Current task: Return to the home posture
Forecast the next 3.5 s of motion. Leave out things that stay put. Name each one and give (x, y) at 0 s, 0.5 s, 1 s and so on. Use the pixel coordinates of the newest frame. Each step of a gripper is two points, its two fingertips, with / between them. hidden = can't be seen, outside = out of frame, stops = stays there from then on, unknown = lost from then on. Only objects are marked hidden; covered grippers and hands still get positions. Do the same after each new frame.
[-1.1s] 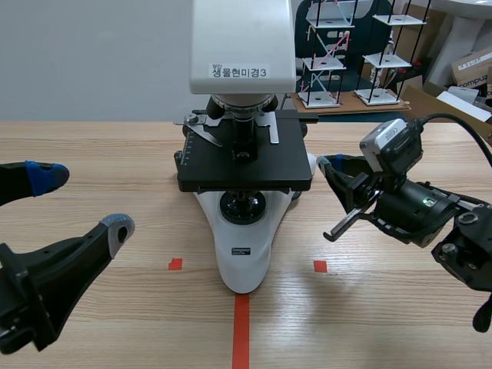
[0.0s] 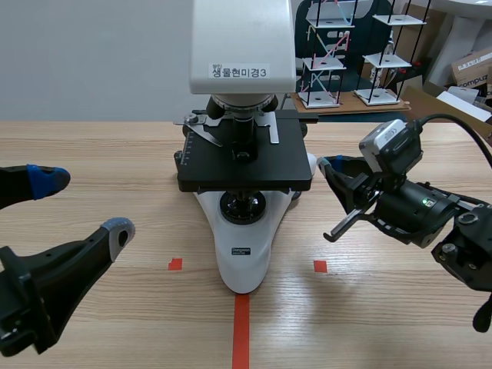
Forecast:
robot's right gripper: (328, 163)/(328, 163) (328, 169)/(328, 169) (358, 219)/(409, 180) (353, 260)/(422, 194) (360, 252)/(431, 186) stops

